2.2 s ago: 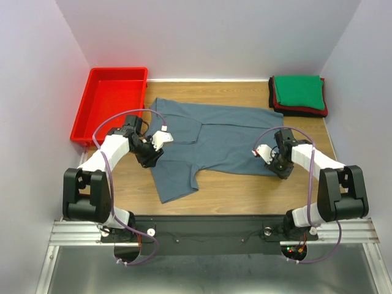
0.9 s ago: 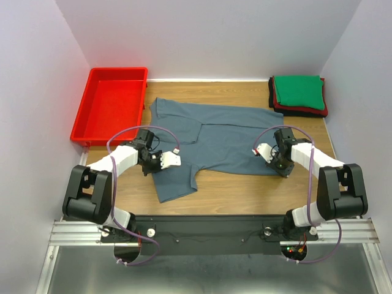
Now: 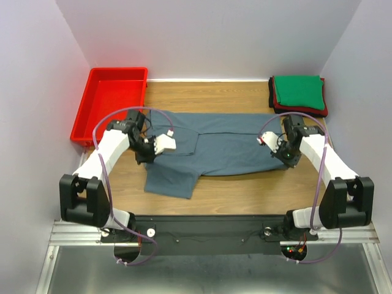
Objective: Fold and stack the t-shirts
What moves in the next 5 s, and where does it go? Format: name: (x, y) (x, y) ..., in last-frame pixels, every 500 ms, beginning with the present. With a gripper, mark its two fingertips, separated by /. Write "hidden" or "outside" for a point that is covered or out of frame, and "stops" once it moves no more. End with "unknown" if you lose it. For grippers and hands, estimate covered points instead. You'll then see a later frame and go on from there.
blue-grey t-shirt: (213, 148) (213, 140) (213, 137) (213, 137) (217, 142) (222, 149) stops
robot's left gripper: (153, 162)/(153, 162) (154, 139)/(154, 139) (157, 130)/(157, 130) (152, 129)/(154, 134) (153, 144)/(155, 146) (159, 162)/(161, 164) (157, 167)/(159, 175) (153, 170)/(154, 179) (161, 175)/(161, 181) (162, 179)/(162, 184) (163, 176)/(163, 181)
robot's right gripper: (289, 166)/(289, 166) (285, 146)/(285, 146) (280, 139)/(280, 138) (279, 139)/(283, 134) (277, 156)/(280, 154) (291, 165)/(294, 162) (246, 143)/(251, 139) (207, 180)/(213, 178) (201, 179)/(205, 179) stops

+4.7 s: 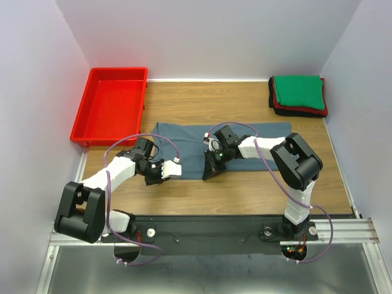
robot's left gripper: (162, 178)/(162, 182) (163, 175)/(164, 181) (164, 176)/(164, 176) (167, 159)/(167, 159) (165, 135)/(165, 135) (166, 128)/(166, 128) (168, 119)/(168, 119) (168, 127)/(168, 127) (169, 139)/(169, 139) (166, 147)/(166, 147) (167, 135)/(168, 137)
robot's right gripper: (203, 179)/(203, 179) (203, 180)/(203, 180) (202, 180)/(202, 180) (200, 159)/(200, 159) (200, 140)/(200, 140) (205, 138)/(205, 138) (205, 137)/(205, 137) (207, 137)/(207, 137) (208, 141)/(208, 141) (208, 145)/(212, 148) (231, 131)/(235, 131)

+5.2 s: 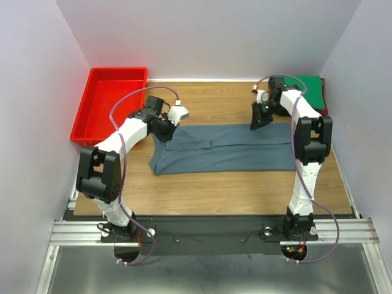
blue-grey t-shirt: (223, 148) (223, 150) (218, 152) (218, 152) (215, 152) (213, 148) (213, 148) (214, 147) (220, 141) (223, 140) (223, 139)
robot's left gripper: (172, 139)/(172, 139) (174, 141)/(174, 141) (176, 102)/(176, 102) (177, 125)/(177, 125) (184, 108)/(184, 108) (185, 88)/(185, 89) (184, 99)/(184, 99) (179, 104)/(179, 104) (183, 108)/(183, 108) (194, 108)/(194, 108) (191, 103)/(197, 105)
robot's right gripper: (250, 130)/(251, 130) (260, 151)/(260, 151) (247, 144)/(248, 144) (250, 160)/(250, 160) (235, 170)/(237, 170) (219, 123)/(221, 122) (215, 103)/(218, 102) (217, 104)/(221, 105) (235, 102)/(238, 103) (236, 100)/(239, 101) (226, 96)/(239, 101)

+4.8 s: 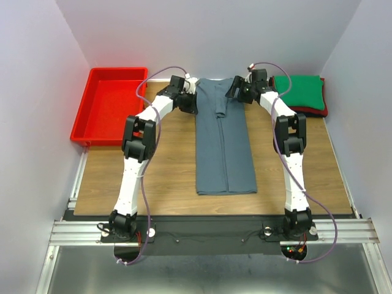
blue-grey t-shirt: (224, 139) (223, 139) (223, 139) (223, 139) (223, 139) (223, 139) (223, 139) (223, 139) (222, 139) (222, 138) (220, 129)
robot's left gripper: (196, 111)/(197, 112) (174, 61)/(191, 70) (184, 115)/(194, 134) (199, 183)/(199, 195) (203, 186)/(202, 198) (203, 191)/(201, 202) (202, 192)/(200, 203) (207, 188)/(204, 199) (205, 192)/(205, 192) (204, 193)/(204, 193) (203, 161)/(203, 161)
robot's right gripper: (228, 96)/(240, 100) (231, 84)/(246, 83) (252, 131)/(263, 112) (257, 196)/(255, 179) (254, 199)/(251, 186) (249, 193)/(248, 190) (248, 189)/(248, 189) (247, 188)/(247, 188) (248, 188)/(248, 188) (250, 188)/(250, 188) (244, 164)/(244, 164)

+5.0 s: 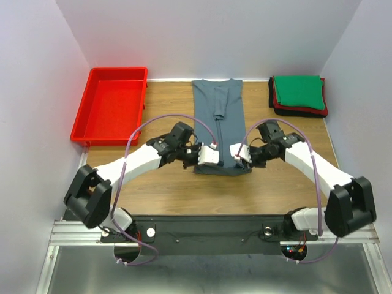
blue-grey t-shirt: (221, 129) (220, 122) (219, 117) (219, 116) (219, 116) (219, 116) (219, 116) (219, 116) (219, 116) (218, 117) (217, 130)
robot's left gripper: (203, 163)/(203, 163) (203, 136)/(203, 136) (199, 119)/(199, 119) (201, 117)/(201, 117) (193, 114)/(194, 123) (196, 131)/(196, 143) (197, 142)/(197, 153) (197, 144)/(197, 152) (197, 146)/(197, 150) (197, 149)/(197, 149) (196, 159)/(196, 159)
robot's right gripper: (244, 165)/(244, 165) (241, 137)/(241, 137) (237, 121)/(237, 121) (240, 119)/(240, 119) (240, 120)/(241, 107) (243, 149)/(242, 141) (241, 154)/(240, 149) (242, 153)/(241, 147) (244, 154)/(244, 149) (244, 149)/(244, 149) (248, 151)/(248, 151)

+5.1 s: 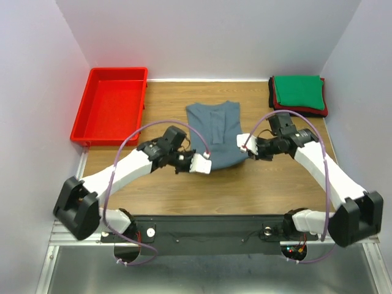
blue-grey t-shirt: (216, 135) (220, 155) (218, 159) (218, 154) (219, 153) (219, 153) (218, 160) (214, 171) stops
robot's left gripper: (197, 169)/(197, 169) (197, 193)/(197, 193) (192, 149)/(192, 149) (196, 132)/(196, 132) (195, 127)/(196, 134) (204, 132)/(206, 139) (203, 150)/(204, 157) (209, 153)/(208, 162) (208, 143)/(207, 153) (207, 150)/(207, 154) (211, 145)/(211, 145)
robot's right gripper: (250, 157)/(250, 157) (258, 177)/(258, 177) (240, 145)/(240, 145) (241, 140)/(241, 140) (243, 133)/(244, 125) (227, 126)/(229, 123) (221, 141)/(222, 140) (215, 157)/(216, 155) (210, 154)/(211, 153) stops

